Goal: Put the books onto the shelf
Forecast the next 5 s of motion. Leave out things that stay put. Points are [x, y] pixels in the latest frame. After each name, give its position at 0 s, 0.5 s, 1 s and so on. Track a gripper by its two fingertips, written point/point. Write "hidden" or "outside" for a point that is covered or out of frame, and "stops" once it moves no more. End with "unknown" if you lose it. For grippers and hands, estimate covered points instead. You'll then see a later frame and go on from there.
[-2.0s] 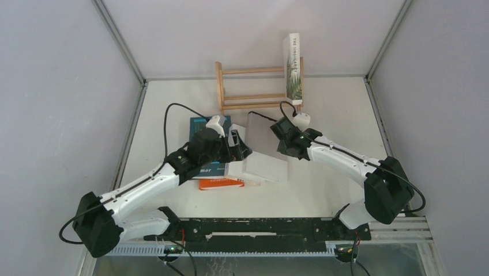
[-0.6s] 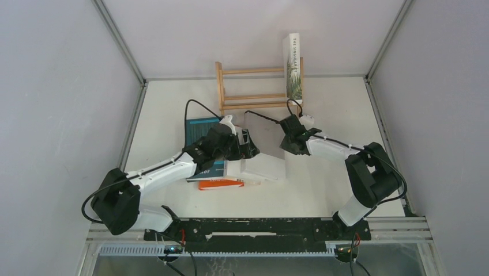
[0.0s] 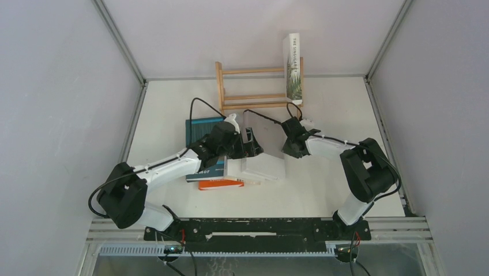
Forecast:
grey and white book: [264, 145] [271, 143] [271, 147] [273, 148] [275, 148] [274, 147] [271, 145] [270, 144] [270, 144] [272, 143] [274, 141]
robot's left gripper: [245, 152]/[262, 150] [255, 148]/[272, 146] [262, 144]/[279, 143] [268, 139]/[286, 139] [250, 148]/[269, 148] [246, 154]/[265, 154] [245, 155]/[264, 155] [246, 155]/[265, 154] [248, 155]/[266, 154] [250, 156]/[269, 154] [255, 155]/[273, 154]
robot's right gripper: [286, 152]/[290, 154] [293, 152]/[300, 155] [297, 149]/[304, 153] [299, 148]/[306, 151] [296, 148]/[304, 151] [293, 149]/[300, 152] [291, 147]/[298, 149] [292, 151]/[299, 153] stops

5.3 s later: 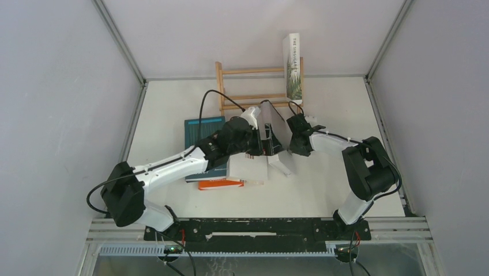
grey and white book: [277, 138] [280, 137] [284, 137] [289, 136] [289, 136] [289, 136] [289, 136] [289, 136] [289, 136] [289, 137] [287, 130]
robot's left gripper: [267, 147]/[284, 148] [273, 148]/[290, 149] [277, 145]/[294, 146] [278, 145]/[294, 146] [267, 139]/[284, 141] [249, 141]/[268, 143] [238, 144]/[257, 146] [234, 145]/[253, 146] [234, 145]/[253, 146] [233, 149]/[252, 150] [230, 149]/[250, 149]
robot's right gripper: [293, 152]/[300, 154] [294, 152]/[301, 154] [300, 150]/[307, 153] [301, 149]/[309, 152] [309, 141]/[322, 146] [310, 114]/[327, 120] [284, 116]/[302, 116] [281, 127]/[299, 125] [280, 132]/[296, 130] [286, 133]/[290, 133] [285, 132]/[290, 131]

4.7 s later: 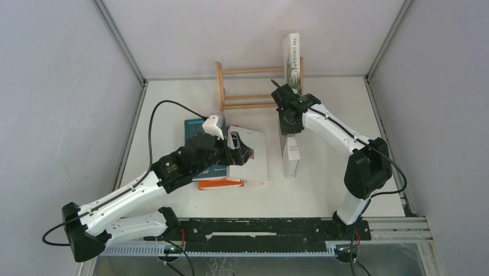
grey and white book: [290, 137] [284, 124] [283, 100] [281, 77] [280, 63] [279, 64] [280, 65] stops
robot's left gripper: [232, 149]/[252, 150] [228, 148]/[248, 149] [221, 146]/[240, 145] [218, 145]/[237, 143] [220, 146]/[239, 144] [220, 144]/[239, 141] [219, 145]/[238, 142] [221, 145]/[239, 142] [221, 145]/[239, 142] [219, 147]/[237, 143] [216, 150]/[234, 146]
robot's right gripper: [286, 134]/[291, 133] [283, 122]/[288, 122] [274, 89]/[279, 89] [272, 75]/[277, 74] [279, 61]/[284, 61] [277, 66]/[281, 65] [278, 70]/[282, 69] [278, 70]/[286, 69] [280, 69]/[291, 68] [284, 64]/[295, 63] [281, 60]/[294, 59]

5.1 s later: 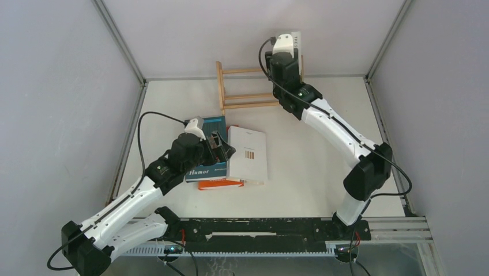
robot's left gripper: [216, 153]/[233, 149] [217, 163]/[235, 159] [221, 162]/[238, 158] [222, 162]/[239, 158] [225, 161]/[241, 157] [227, 161]/[243, 157] [230, 160]/[245, 157] [232, 162]/[248, 158] [234, 164]/[249, 161] [237, 163]/[251, 161] [247, 154]/[261, 152]
robot's right gripper: [277, 65]/[290, 63] [264, 111]/[276, 108] [270, 135]/[274, 135] [267, 141]/[268, 141] [264, 146]/[266, 146] [264, 146]/[266, 147] [269, 146]/[270, 146] [269, 145]/[271, 146] [270, 145]/[271, 145] [271, 144]/[272, 145] [275, 153]/[276, 153]

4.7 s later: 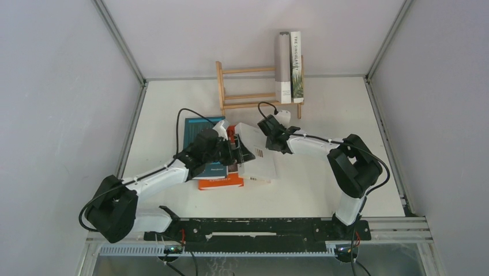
white Afternoon Tea book: [256, 153] [257, 151] [259, 150] [260, 150] [252, 145] [248, 127] [253, 100] [258, 73] [261, 68] [265, 70] [268, 72]
robot's left gripper: [241, 159]/[254, 157] [252, 158]/[266, 157] [252, 159]/[266, 159] [251, 156]/[260, 156] [245, 152]/[254, 151] [237, 143]/[246, 142] [237, 114]/[248, 112] [247, 86]/[259, 85] [256, 74]/[266, 73] [261, 73]/[271, 73] [264, 80]/[273, 79]
robot's right gripper: [272, 145]/[274, 145] [275, 153]/[277, 153] [278, 154]/[280, 154] [280, 153]/[281, 154] [283, 150]/[284, 151] [290, 154]/[293, 155] [310, 165]/[314, 166] [317, 163]/[321, 164] [316, 160]/[319, 161] [315, 165]/[318, 166] [314, 167]/[317, 168]

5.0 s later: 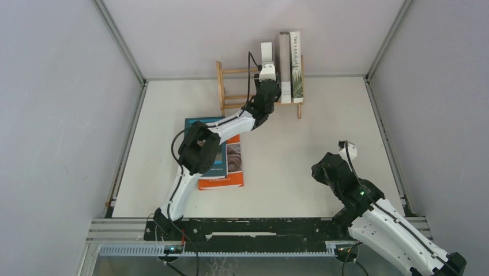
robot's left gripper: [264, 80]/[273, 79] [267, 80]/[277, 79] [268, 82]/[280, 81] [269, 79]/[282, 78] [265, 78]/[278, 77] [243, 69]/[255, 66] [244, 70]/[251, 69] [258, 73]/[265, 71] [264, 78]/[269, 77] [258, 83]/[269, 80] [242, 79]/[256, 74]
robot's right gripper: [314, 167]/[316, 168] [313, 167]/[316, 169] [313, 167]/[316, 168] [312, 168]/[315, 170] [309, 170]/[312, 170] [308, 164]/[311, 165] [310, 160]/[311, 160] [312, 157]/[313, 158] stops

